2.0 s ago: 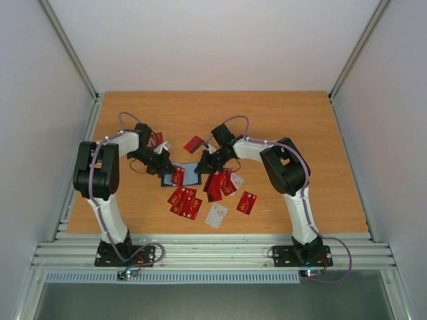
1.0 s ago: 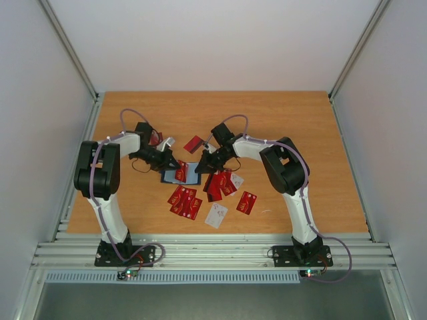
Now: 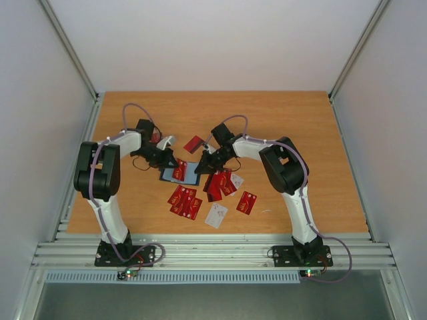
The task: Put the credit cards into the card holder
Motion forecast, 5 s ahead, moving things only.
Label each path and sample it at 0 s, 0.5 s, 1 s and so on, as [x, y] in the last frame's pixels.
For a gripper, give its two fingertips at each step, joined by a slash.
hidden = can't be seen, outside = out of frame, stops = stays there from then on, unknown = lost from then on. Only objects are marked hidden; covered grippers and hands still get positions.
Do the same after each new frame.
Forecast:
red card with gold lettering: [179, 169] [179, 166] [180, 163] [180, 167] [179, 171] [178, 174] [178, 175] [178, 175] [179, 175] [179, 175] [178, 178]
robot's left gripper: [177, 166]/[177, 166] [177, 164]/[177, 164] [178, 160]/[178, 160] [178, 164]/[178, 164] [178, 171]/[178, 171] [175, 172]/[176, 172] [174, 173]/[174, 172] [175, 172]/[175, 172] [178, 171]/[178, 171] [177, 172]/[177, 172] [174, 175]/[175, 175]

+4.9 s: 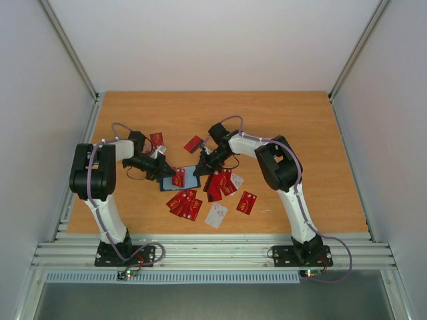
robot's right gripper: [194, 176]/[195, 176] [194, 176]/[194, 176] [194, 176]/[194, 176] [193, 176]/[194, 176] [194, 176]/[194, 176] [194, 176]/[194, 176] [194, 176]/[194, 176] [193, 176]/[193, 176] [193, 176]/[193, 176] [190, 173]/[198, 176] [202, 180]/[208, 181]

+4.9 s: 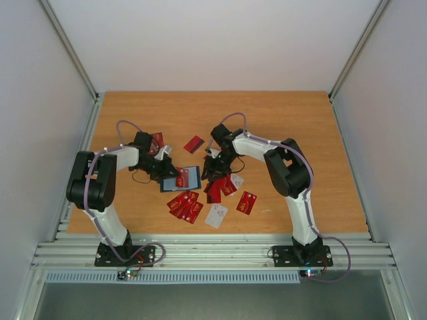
blue card holder: [180, 179] [181, 179] [180, 180] [178, 181] [173, 182] [174, 183] [177, 182] [182, 179] [187, 177] stops
red card with gold lettering: [182, 177] [183, 178] [183, 178] [183, 179] [178, 181] [181, 181] [185, 179] [190, 177] [195, 175] stops
robot's left gripper: [179, 175]/[179, 175] [180, 175]/[180, 175] [181, 175]/[182, 175] [181, 178]/[184, 175] [172, 180]/[181, 177] [175, 181]/[185, 178] [177, 180]/[188, 178] [189, 174]/[199, 171] [188, 171]/[199, 169] [184, 176]/[189, 176] [183, 181]/[187, 181]
robot's right gripper: [202, 179]/[208, 181] [200, 181]/[202, 181] [200, 181]/[201, 181] [199, 181]/[199, 181] [197, 181]/[197, 181] [194, 181]/[194, 181] [196, 180]/[196, 180] [213, 172]/[214, 172] [212, 165]/[216, 167] [205, 167]/[211, 172] [202, 170]/[208, 174]

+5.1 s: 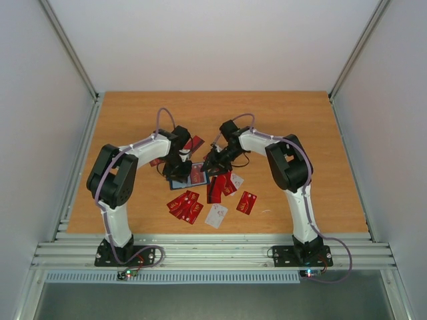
robot's left gripper: [183, 182]/[187, 182] [183, 182]/[187, 182] [183, 182]/[187, 182] [182, 178]/[185, 177] [169, 175]/[173, 175] [167, 174]/[171, 173] [176, 178]/[179, 178] [174, 178]/[179, 177] [183, 192]/[190, 193] [207, 206]/[215, 208] [207, 197]/[217, 199]
robot's right gripper: [201, 171]/[208, 175] [199, 173]/[205, 176] [196, 174]/[202, 176] [190, 171]/[197, 173] [181, 171]/[188, 172] [179, 173]/[186, 174] [195, 179]/[201, 179] [203, 176]/[208, 177] [222, 190]/[230, 192] [237, 204]/[246, 207] [235, 202]/[245, 206]

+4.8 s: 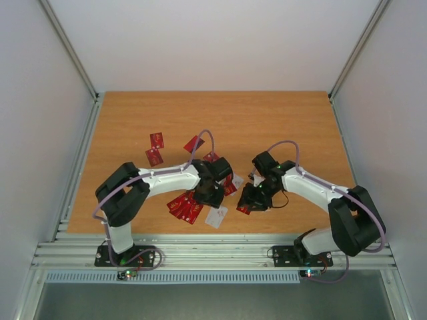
robot's left gripper: [209, 203]/[219, 206] [206, 185]/[216, 186] [209, 186]/[217, 187] [210, 186]/[215, 186] [211, 186]/[216, 186] [217, 187]/[221, 187] [215, 186]/[221, 186] [205, 186]/[212, 187] [204, 184]/[210, 184] [208, 179]/[211, 179] [210, 182]/[213, 183]
robot's right gripper: [238, 206]/[248, 209] [226, 198]/[235, 203] [218, 188]/[227, 193] [215, 185]/[223, 191] [216, 185]/[221, 192] [215, 182]/[219, 188] [218, 182]/[223, 187] [222, 187]/[228, 191] [221, 184]/[227, 188] [220, 183]/[227, 187] [217, 182]/[223, 186]

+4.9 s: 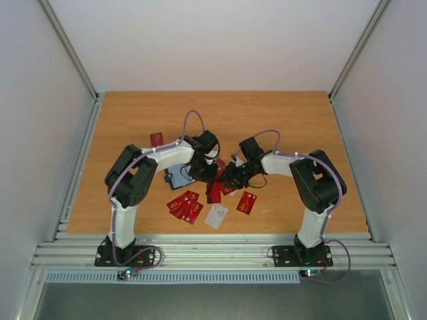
red card with black stripe: [215, 187] [216, 185] [217, 183] [219, 183] [217, 168] [212, 147] [209, 133] [209, 126] [207, 121] stops
robot's left gripper: [210, 182]/[213, 183] [212, 184]/[215, 184] [212, 184]/[215, 184] [210, 182]/[214, 182] [196, 155]/[205, 155] [196, 146]/[201, 144] [202, 141]/[204, 139] [205, 134]/[205, 134] [205, 129]/[205, 128] stops
robot's right gripper: [217, 182]/[223, 186] [214, 182]/[219, 186] [216, 184]/[218, 186] [220, 185]/[220, 185] [217, 162]/[217, 162] [213, 143]/[213, 144] [211, 130]/[211, 131] [212, 128]/[211, 134] [212, 128]/[213, 131] [210, 121]/[211, 124] [209, 120]/[209, 120]

